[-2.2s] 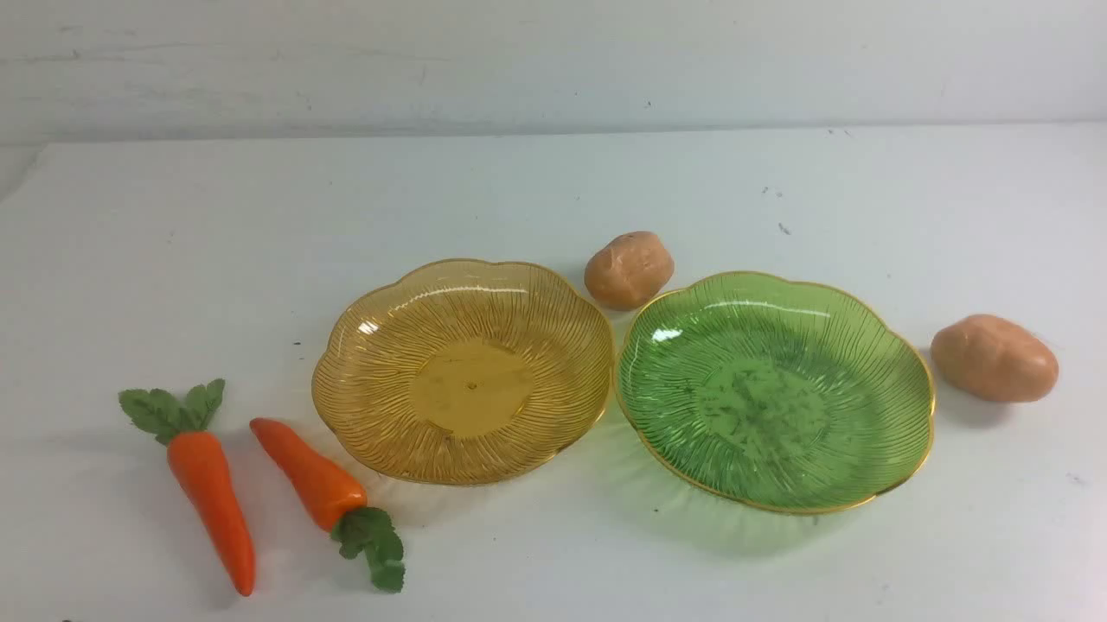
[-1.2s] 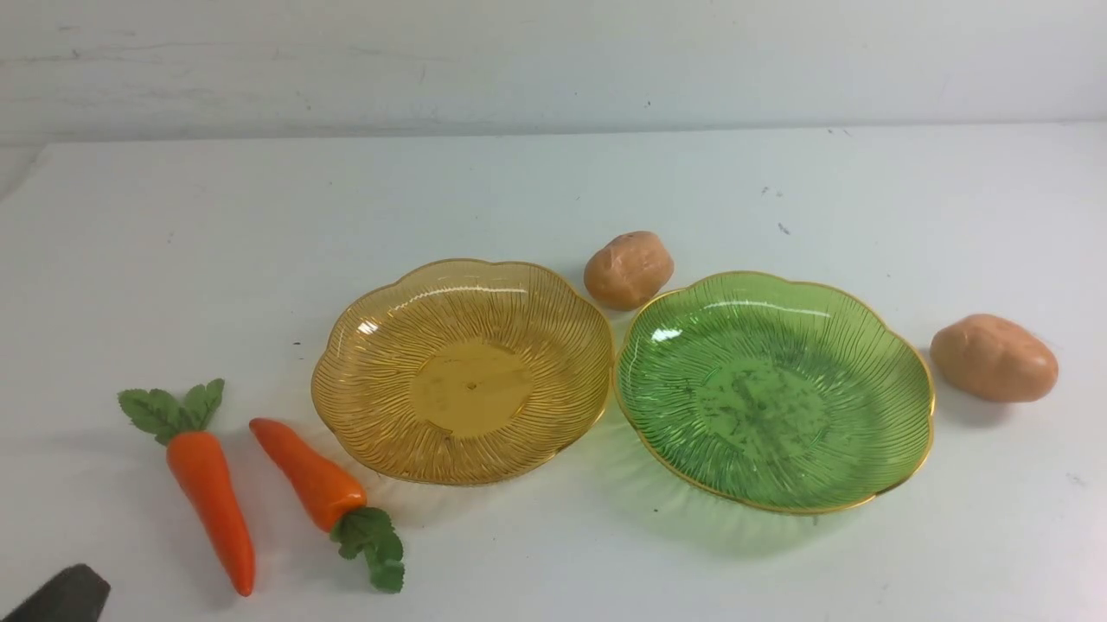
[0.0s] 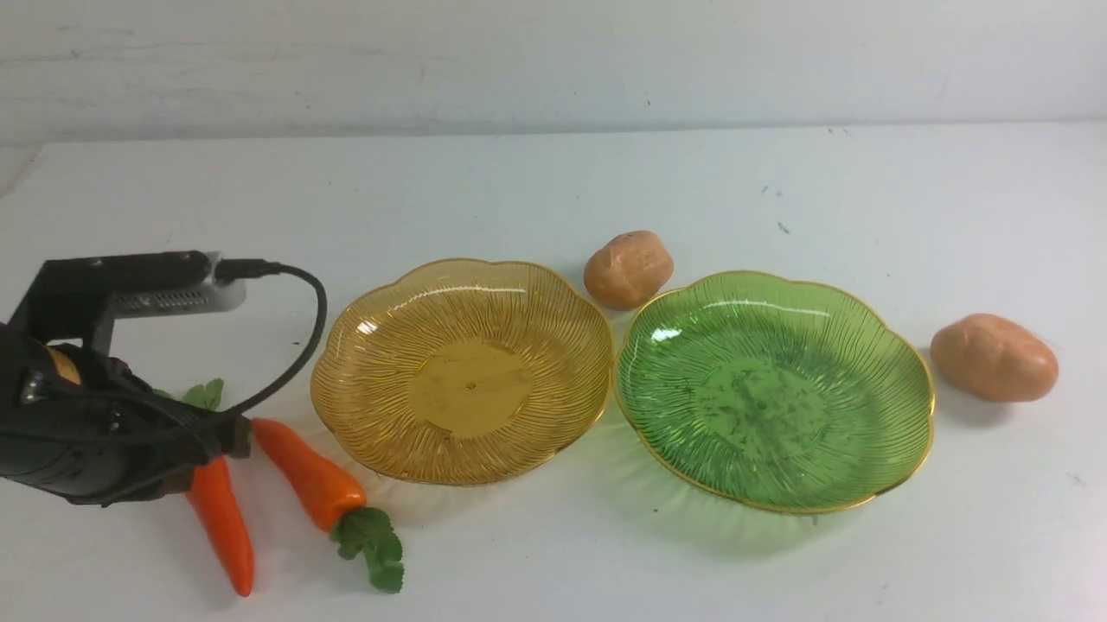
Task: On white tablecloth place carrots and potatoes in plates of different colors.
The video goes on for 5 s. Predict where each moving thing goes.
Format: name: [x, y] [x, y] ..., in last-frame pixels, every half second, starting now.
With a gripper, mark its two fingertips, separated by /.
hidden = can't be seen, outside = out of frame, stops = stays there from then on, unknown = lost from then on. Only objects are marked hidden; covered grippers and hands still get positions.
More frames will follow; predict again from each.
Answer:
long orange carrot with green leaves: [201, 479] [201, 479] [199, 483] [217, 355] [372, 329] [461, 349] [474, 366] [474, 366] [474, 366] [474, 366] [471, 358]
brown potato: [995, 358] [995, 358] [995, 358] [995, 358] [995, 358] [995, 358] [1005, 338] [992, 261] [864, 271] [825, 356] [829, 374]
robot's left gripper: [184, 484]/[184, 484] [171, 460]/[197, 456] [170, 495]/[248, 475] [155, 435]/[190, 429] [424, 316]/[453, 320] [425, 351]/[489, 361] [411, 314]/[412, 314] [366, 281]/[366, 281] [318, 407]/[318, 407] [273, 480]/[280, 479] [287, 441]/[343, 429]
robot's right gripper: outside outside [1064, 493]/[1064, 493] [1080, 450]/[1080, 450] outside [1076, 291]/[1105, 295] [955, 335]/[1040, 332] [976, 293]/[1055, 296] [796, 255]/[869, 254] [774, 318]/[859, 313] [799, 208]/[889, 207]

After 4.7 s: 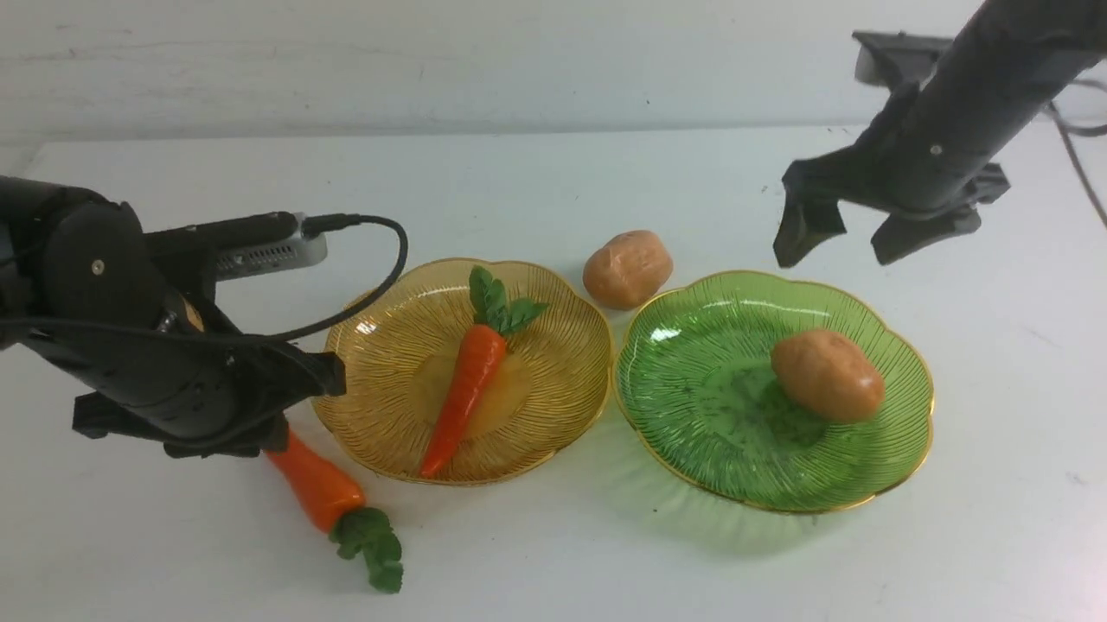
orange carrot with green leaves: [329, 498] [329, 498] [316, 505] [280, 503] [322, 460] [384, 407] [422, 375] stops
robot's left gripper: [265, 451]/[278, 449] [288, 488]/[369, 469] [295, 502]/[359, 487] [289, 510]/[332, 503] [331, 272]/[364, 271] [370, 302]/[437, 325] [364, 306]/[364, 306] [338, 284]/[338, 284] stops
robot's right gripper: [777, 280]/[865, 277] [820, 188]/[910, 184] [828, 187]/[913, 183] [828, 188]/[913, 183] [837, 190]/[922, 180] [788, 185]/[869, 189] [632, 206]/[697, 209] [604, 247]/[663, 256] [596, 248]/[654, 264] [627, 253]/[629, 254] [608, 217]/[631, 224]

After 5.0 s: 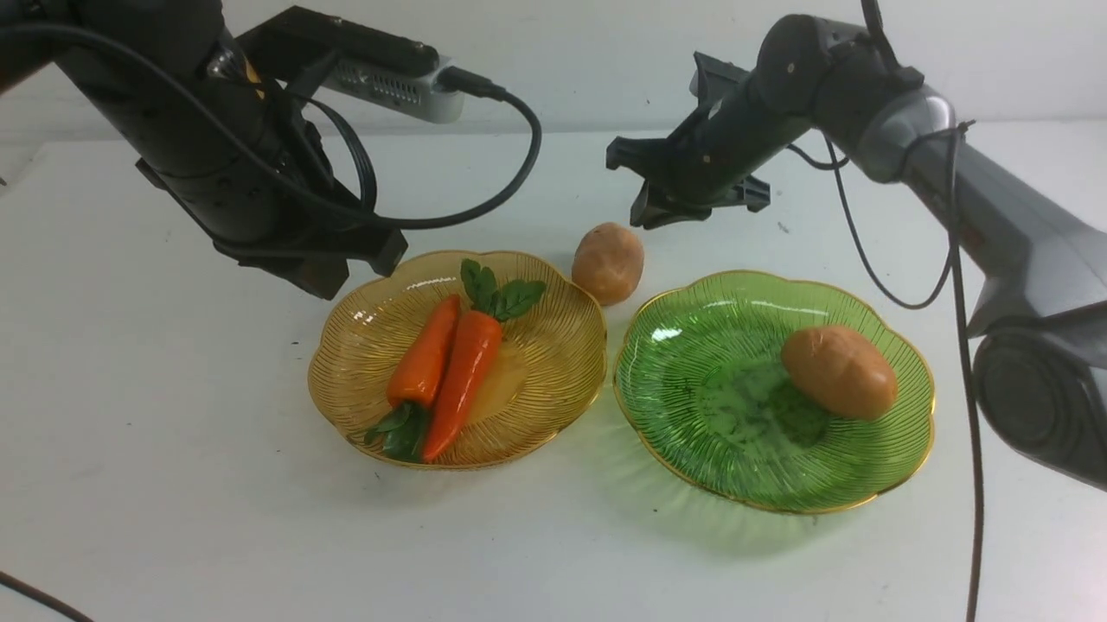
brown potato: [607, 264] [607, 264] [610, 262] [656, 213] [752, 155] [774, 366] [763, 402] stops
robot's left gripper: [338, 284]/[338, 284] [340, 282]/[340, 282] [338, 285]/[338, 285] [337, 286]/[337, 286] [336, 288]/[336, 288] [352, 293]/[352, 293] [239, 264]/[239, 264] [172, 485]/[172, 485] [88, 525]/[88, 525] [19, 535]/[19, 535] [42, 545]/[42, 545]
robot's right gripper: [608, 217]/[631, 224] [586, 238]/[649, 251] [572, 274]/[630, 285] [594, 255]/[647, 261] [710, 134]/[779, 140] [731, 383]/[809, 375] [908, 196]/[977, 184] outside outside stops

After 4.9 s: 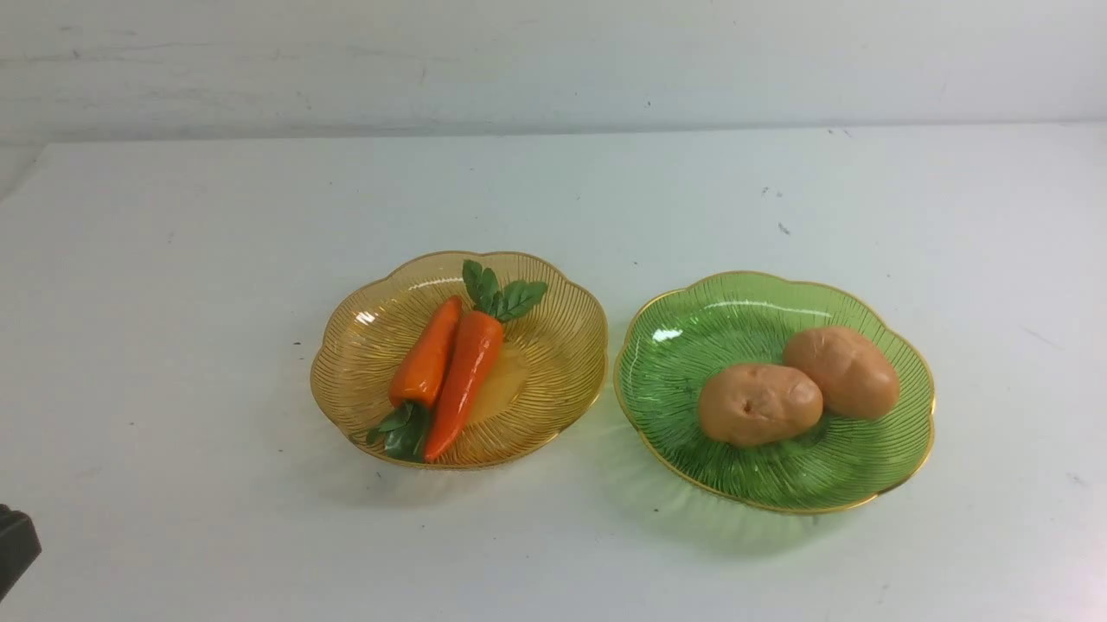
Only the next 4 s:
robot's left gripper: [37, 543]/[37, 543] [39, 609]/[39, 609] outside stops

